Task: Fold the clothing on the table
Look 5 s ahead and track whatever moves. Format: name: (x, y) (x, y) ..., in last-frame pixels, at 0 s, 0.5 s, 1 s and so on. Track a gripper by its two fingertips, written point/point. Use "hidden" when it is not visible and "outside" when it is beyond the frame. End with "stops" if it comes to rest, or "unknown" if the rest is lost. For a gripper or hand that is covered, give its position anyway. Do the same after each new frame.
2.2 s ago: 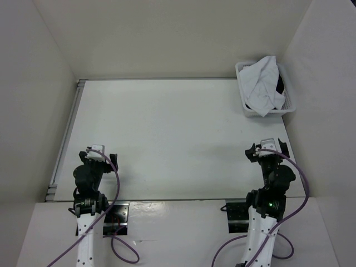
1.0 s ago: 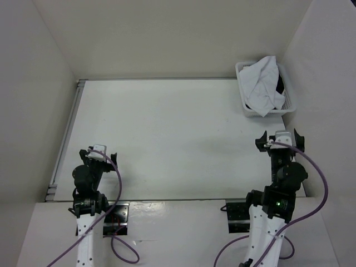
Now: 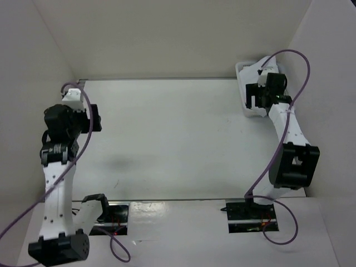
white skirt: (262, 86) (262, 86) (261, 89) (243, 109) (197, 140) (204, 138) (197, 140) (191, 146) (194, 151) stops
robot's left gripper: (77, 117)/(99, 117) (77, 118)/(100, 119) (79, 118)/(101, 119) (85, 121)/(106, 122) (88, 121)/(108, 123) (90, 122)/(110, 125) (92, 122)/(111, 126) (95, 123)/(114, 127) (111, 126)/(128, 132) (96, 124)/(116, 128) (93, 124)/(113, 127)
robot's right gripper: (250, 102)/(269, 101) (249, 104)/(263, 103) (257, 97)/(257, 97) (228, 75)/(228, 75) (222, 110)/(222, 110) (228, 121)/(228, 121) (194, 114)/(194, 114) (209, 124)/(218, 115) (222, 123)/(237, 114) (194, 162)/(200, 147) (190, 175)/(193, 159)

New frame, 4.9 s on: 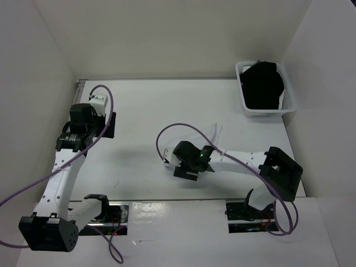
white skirt: (194, 151) (193, 151) (193, 149) (195, 139) (197, 129) (199, 121) (189, 127) (181, 138) stops
robot's left gripper: (93, 124)/(113, 127) (93, 124)/(113, 127) (94, 124)/(114, 128) (98, 124)/(117, 128) (102, 126)/(121, 131) (107, 127)/(125, 133) (140, 126)/(153, 134) (143, 121)/(156, 129) (150, 130)/(153, 132) (147, 130)/(155, 135) (149, 135)/(154, 138)
robot's right gripper: (190, 174)/(193, 157) (189, 174)/(190, 163) (189, 158)/(189, 158) (202, 120)/(202, 120) (190, 105)/(190, 105) (211, 99)/(211, 99) (195, 123)/(195, 123) (184, 134)/(184, 134) (186, 120)/(186, 120) (187, 124)/(187, 124) (188, 120)/(188, 120)

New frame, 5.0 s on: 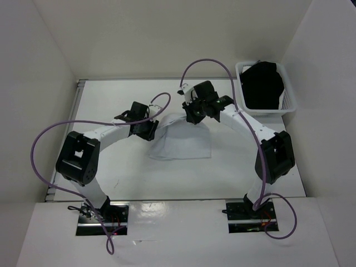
white skirt: (181, 139) (182, 137) (178, 136) (175, 137) (180, 150) (181, 156) (177, 154) (174, 151) (172, 150) (173, 148) (175, 145)
robot's left gripper: (149, 135)/(154, 138) (152, 138)/(152, 138) (136, 106)/(136, 106) (127, 127)/(127, 127) (146, 134)/(146, 134) (146, 120)/(146, 120) (121, 100)/(138, 106) (116, 115)/(134, 120) (100, 115)/(119, 118) (101, 117)/(120, 120) (102, 118)/(121, 121)
robot's right gripper: (188, 120)/(188, 120) (189, 120)/(189, 120) (205, 103)/(205, 103) (207, 124)/(207, 124) (200, 139)/(200, 139) (209, 119)/(213, 116) (211, 103)/(227, 95) (186, 141)/(195, 127) (175, 132)/(183, 118) (171, 123)/(181, 112) (176, 122)/(187, 113)

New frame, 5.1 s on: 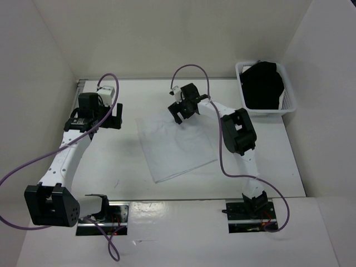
white skirt: (175, 145) (179, 143) (182, 142) (184, 141) (184, 141) (184, 141) (183, 141) (183, 140) (183, 135) (185, 127) (182, 124)
robot's left gripper: (102, 118)/(121, 121) (103, 118)/(122, 121) (111, 120)/(128, 124) (132, 118)/(146, 123) (142, 119)/(152, 122) (132, 125)/(145, 132) (115, 127)/(131, 133) stops
robot's right gripper: (177, 122)/(188, 113) (192, 121)/(206, 116) (192, 116)/(206, 109) (207, 116)/(217, 112) (211, 119)/(220, 115) (196, 141)/(206, 129) (183, 149)/(195, 138) (178, 149)/(191, 141) (175, 141)/(189, 134) (180, 127)/(194, 122) (171, 127)/(186, 122)

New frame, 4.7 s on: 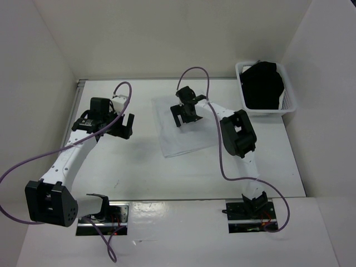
white skirt: (186, 124) (179, 125) (176, 121) (175, 118) stops
robot's left gripper: (115, 127)/(132, 132) (115, 127)/(132, 132) (115, 126)/(131, 132) (115, 127)/(131, 132) (128, 136)/(141, 140) (138, 143)/(148, 144) (146, 141)/(151, 141) (148, 143)/(148, 143) stops
robot's right gripper: (179, 126)/(193, 121) (170, 127)/(186, 123) (169, 122)/(184, 119) (167, 116)/(182, 114) (192, 102)/(204, 101) (208, 114)/(220, 113) (210, 114)/(221, 113) (210, 118)/(218, 117) (208, 131)/(214, 130) (206, 138)/(212, 136) (205, 140)/(210, 139)

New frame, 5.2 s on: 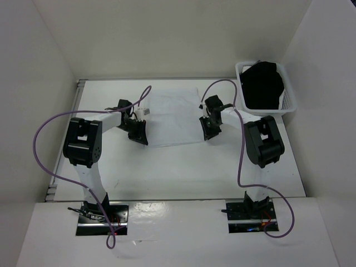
white skirt: (175, 118) (174, 120) (173, 124) (171, 129) (170, 131) stops
robot's left gripper: (147, 144)/(147, 144) (145, 146)/(145, 146) (140, 137)/(140, 137) (136, 142)/(136, 143) (132, 138)/(134, 139) (132, 130)/(134, 131) (133, 136)/(139, 144) (144, 151)/(148, 159) (152, 152)/(157, 169) (159, 159)/(161, 175) (161, 158)/(163, 173)
robot's right gripper: (205, 139)/(207, 139) (206, 140)/(206, 140) (210, 132)/(210, 132) (210, 137)/(210, 137) (202, 123)/(202, 123) (199, 121)/(199, 121) (201, 122)/(201, 122) stops

